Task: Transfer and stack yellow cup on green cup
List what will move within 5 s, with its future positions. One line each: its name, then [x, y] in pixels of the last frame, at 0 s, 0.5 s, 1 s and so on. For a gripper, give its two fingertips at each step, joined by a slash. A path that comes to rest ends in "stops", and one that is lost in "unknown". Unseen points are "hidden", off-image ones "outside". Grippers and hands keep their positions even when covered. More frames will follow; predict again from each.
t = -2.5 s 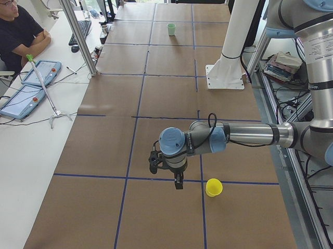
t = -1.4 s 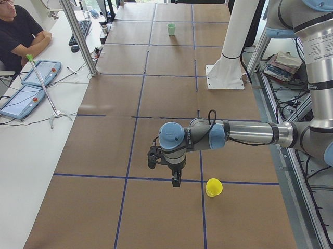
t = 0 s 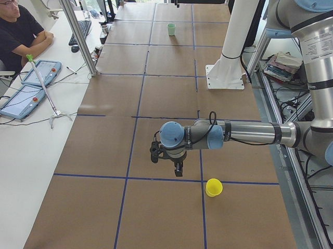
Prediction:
robot's left gripper: [180, 172]/[180, 153] [181, 167]/[176, 151] [187, 167]/[178, 155] [192, 170]/[180, 162] [203, 167]/[187, 165] [210, 162]/[193, 165] [214, 164]/[198, 169] [217, 168]/[201, 175] [214, 173]/[198, 179] [215, 180]/[200, 186] [218, 185]/[203, 192]

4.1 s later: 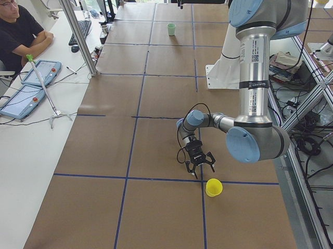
yellow cup: [214, 188] [214, 188] [214, 188] [211, 191] [206, 197] [202, 203] [170, 182] [137, 158] [123, 133] [123, 107] [133, 85]
robot's left gripper: [214, 174]/[198, 180] [216, 180]/[200, 186] [219, 185]/[203, 193] [221, 192]/[207, 199] [224, 203]/[212, 209] [204, 210]/[190, 212] [169, 206]/[157, 201] [141, 180]/[133, 173] [117, 139]/[114, 132] [117, 114]/[119, 107] [136, 93]/[140, 86]
robot's right gripper: [182, 10]/[180, 8] [182, 11]/[180, 8] [182, 10]/[179, 8] [182, 10]/[179, 8] [182, 10]/[179, 8] [182, 10]/[179, 8] [181, 10]/[179, 8] [181, 10]/[178, 8] [181, 11]/[178, 9] [180, 11]/[177, 9] [173, 13]/[171, 11]

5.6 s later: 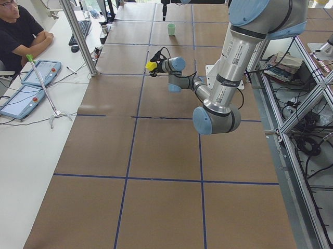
yellow cup: [151, 66] [158, 57] [162, 54] [166, 53] [170, 52] [173, 52] [176, 52] [177, 51] [177, 51] [176, 52] [174, 54]
robot's left gripper: [150, 74]/[155, 68] [157, 62]/[164, 57] [161, 61]/[168, 58] [165, 62]/[172, 58] [167, 59]/[174, 56] [173, 58]/[180, 54] [174, 57]/[181, 53] [174, 56]/[181, 53] stops
robot's right gripper: [165, 21]/[165, 19] [163, 32]/[165, 30] [166, 41]/[168, 39] [168, 45]/[171, 43] [171, 48]/[174, 46] [173, 49]/[176, 47] [176, 51]/[178, 48] [177, 52]/[179, 50] [178, 52]/[178, 52] [178, 53]/[178, 53] [176, 54]/[176, 54]

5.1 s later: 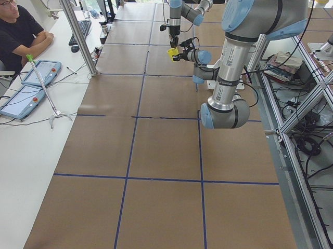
yellow cup: [173, 54] [163, 48] [158, 40] [163, 30] [168, 21] [170, 18] [170, 19] [170, 21] [170, 23] [171, 25] [171, 26]
robot's left gripper: [174, 57]/[183, 51] [174, 57]/[184, 52] [177, 57]/[186, 51] [179, 59]/[187, 51] [178, 61]/[184, 52] [176, 63]/[179, 52] [177, 64]/[178, 53] [177, 64]/[178, 53] [177, 64]/[178, 53] [176, 65]/[178, 54] [172, 76]/[173, 65]
robot's right gripper: [175, 54]/[175, 54] [164, 49]/[164, 49] [161, 36]/[161, 36] [165, 24]/[166, 24] [171, 16]/[171, 16] [172, 16]/[172, 16] [171, 18]/[171, 17] [171, 20]/[171, 19] [171, 21]/[172, 20] [171, 21]/[173, 18] [169, 17]/[172, 13]

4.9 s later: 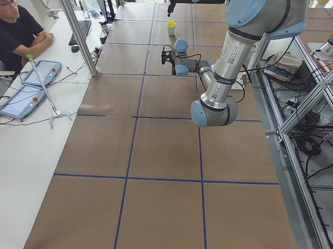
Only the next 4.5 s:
robot's left gripper: [174, 73]/[174, 62] [163, 88]/[164, 78] [148, 109]/[152, 98] [139, 135]/[146, 123] [139, 157]/[147, 142] [144, 167]/[150, 151] [148, 171]/[153, 153] [153, 175]/[158, 157] [157, 174]/[161, 156] [163, 177]/[165, 158]
robot's right gripper: [169, 18]/[172, 14] [168, 12]/[170, 9] [163, 5]/[165, 1] [162, 3]/outside [162, 4]/outside [163, 5]/[164, 1] [165, 5]/[166, 1] [167, 5]/[168, 1] [169, 6]/[169, 2] [169, 7]/[170, 3]

